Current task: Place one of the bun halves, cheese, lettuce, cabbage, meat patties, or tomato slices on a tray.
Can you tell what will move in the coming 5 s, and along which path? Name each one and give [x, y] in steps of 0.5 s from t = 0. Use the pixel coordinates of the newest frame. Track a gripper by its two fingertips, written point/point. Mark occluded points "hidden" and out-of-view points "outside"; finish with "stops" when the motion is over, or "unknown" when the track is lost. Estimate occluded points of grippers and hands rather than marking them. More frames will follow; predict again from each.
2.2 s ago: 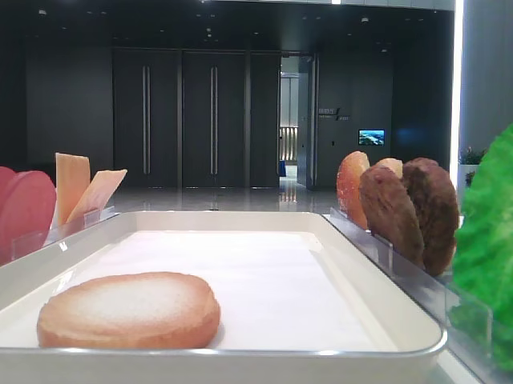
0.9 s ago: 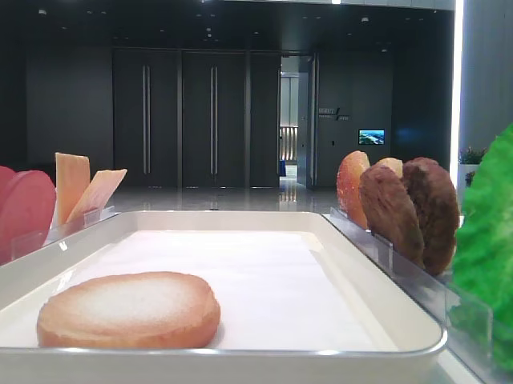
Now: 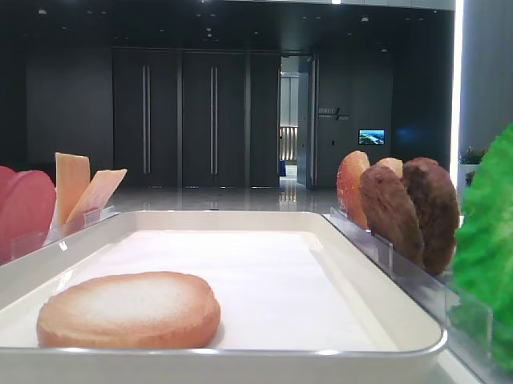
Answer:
black robot gripper: outside outside outside outside outside [511, 50]/[486, 50] [511, 78]/[490, 76] [511, 113]/[496, 110] [511, 130]/[497, 126] outside outside

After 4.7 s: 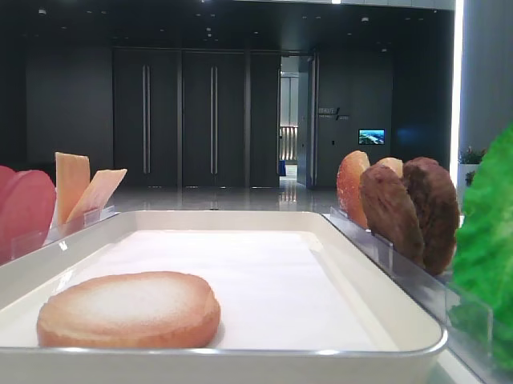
green lettuce leaf: [499, 224] [499, 224] [501, 205] [454, 106] [327, 31] [175, 2] [88, 12] [80, 65] [72, 119] [65, 169] [68, 187]
black robot gripper: outside outside outside outside outside outside outside outside outside [109, 82]/[123, 100] [108, 104]/[125, 121]

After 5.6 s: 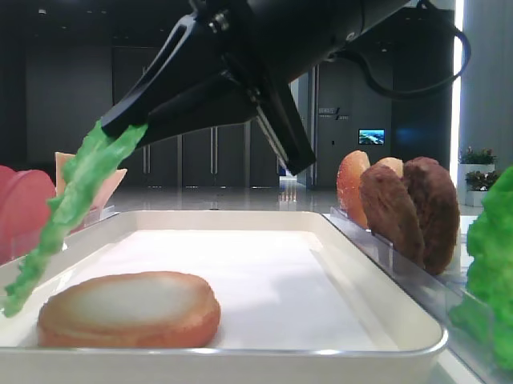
green lettuce leaf: [72, 208] [79, 221] [92, 238] [105, 253] [118, 268] [129, 273] [133, 293] stops
black robot gripper: [107, 128]/[127, 144] [115, 139]/[135, 154] [132, 156]/[154, 169] [151, 175]/[173, 184] [168, 194]/[192, 199] [163, 191]/[211, 213] [185, 133]/[245, 176] [283, 46]/[323, 74] [337, 0]/[366, 18] outside outside

